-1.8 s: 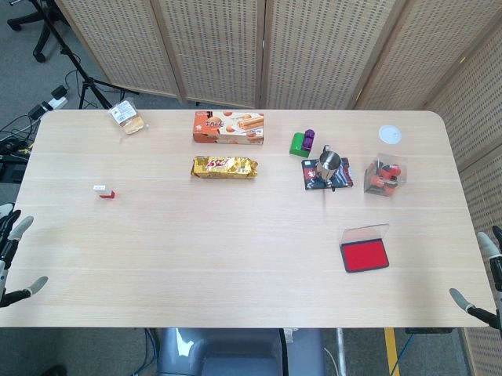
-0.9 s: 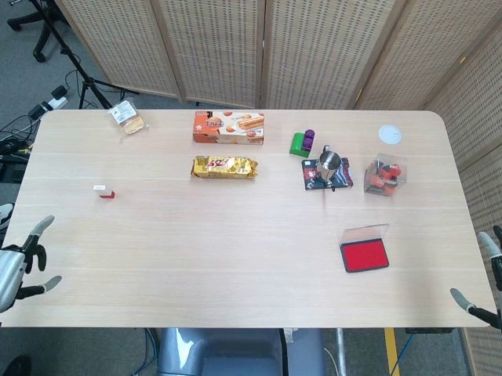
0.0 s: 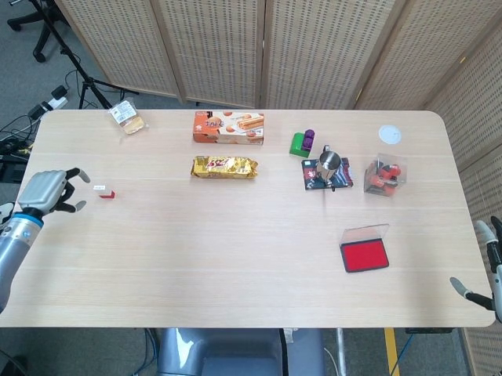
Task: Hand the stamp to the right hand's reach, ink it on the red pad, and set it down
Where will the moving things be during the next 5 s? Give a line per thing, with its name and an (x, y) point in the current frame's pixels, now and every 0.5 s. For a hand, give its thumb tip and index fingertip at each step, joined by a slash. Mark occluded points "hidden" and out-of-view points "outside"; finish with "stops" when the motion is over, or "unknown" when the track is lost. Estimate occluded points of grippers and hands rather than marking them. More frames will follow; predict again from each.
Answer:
small white and red stamp: (104, 192) (104, 192) (104, 192) (104, 192) (107, 191) (144, 198) (202, 205) (242, 221) (242, 223) (237, 221) (234, 221)
left robot hand: (85, 202)/(89, 181) (90, 190)/(93, 174) (96, 192)/(99, 178) (100, 194)/(101, 183) (102, 190)/(104, 186) (139, 198)/(142, 192) (198, 205)/(200, 198) (238, 222)/(241, 214) (239, 224)/(241, 215) (235, 221)/(235, 213) (233, 222)/(235, 214)
right robot hand: (451, 279)/(478, 222) (451, 277)/(476, 221) (452, 276)/(476, 220) (452, 275)/(476, 219) (450, 276)/(475, 220) (452, 276)/(477, 219) (456, 276)/(483, 219) (461, 274)/(492, 218) (464, 274)/(496, 218) stops

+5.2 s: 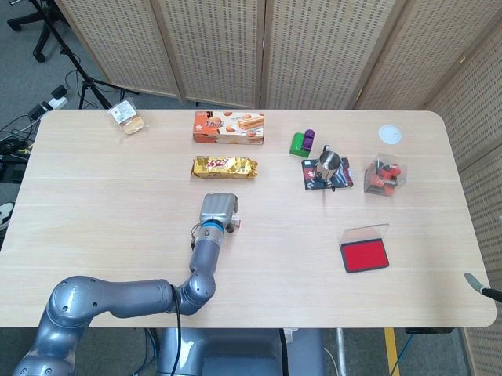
left robot hand: (233, 223)/(235, 214) (222, 221)/(227, 180) (158, 183)/(162, 125) (100, 215)/(93, 154) (73, 227)/(58, 164) (66, 224)/(48, 161) (63, 222)/(45, 160) stops
right robot hand: (466, 274)/(500, 219) (464, 275)/(497, 219) (450, 274)/(476, 218) (400, 238)/(403, 179) (335, 218)/(329, 167) (270, 221)/(264, 188) (251, 224)/(250, 200) (243, 228)/(241, 206) (236, 224)/(235, 211) stops

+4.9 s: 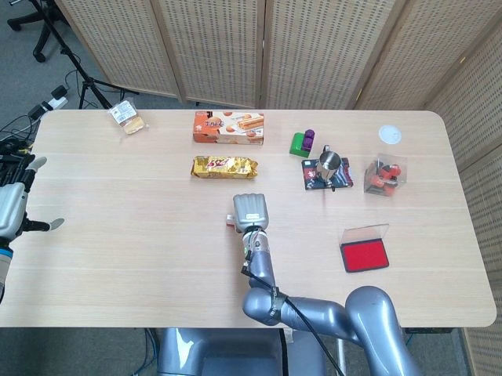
small white and red stamp: (233, 221) (234, 220) (232, 215) (265, 211) (330, 233) (369, 247) (366, 248) (364, 248) (364, 250) stops
left robot hand: (64, 220)/(45, 158) (62, 219)/(45, 158) (65, 220)/(49, 159) (69, 223)/(55, 163) (73, 226)/(61, 165) (76, 228)/(65, 167) (78, 229)/(67, 169) (79, 230)/(69, 170) stops
right robot hand: (235, 222)/(235, 214) (235, 221)/(235, 213) (234, 218)/(234, 210) (267, 213)/(267, 204) (334, 236)/(334, 227) (374, 250)/(373, 241) (371, 252)/(371, 243) (368, 252)/(368, 243) (369, 253)/(368, 245) stops

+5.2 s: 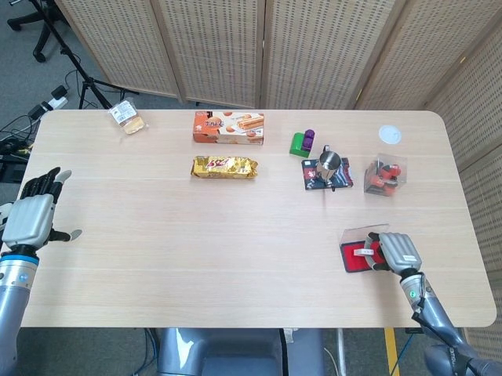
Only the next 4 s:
small white and red stamp: (363, 252) (362, 251) (352, 247) (328, 248) (313, 250) (310, 252) stops
right robot hand: (366, 256)/(366, 248) (365, 255)/(365, 247) (356, 251)/(356, 242) (333, 250)/(332, 242) (317, 252)/(316, 244) (314, 254)/(313, 246) (315, 256)/(312, 247) (316, 259)/(312, 247) (314, 269)/(306, 235)

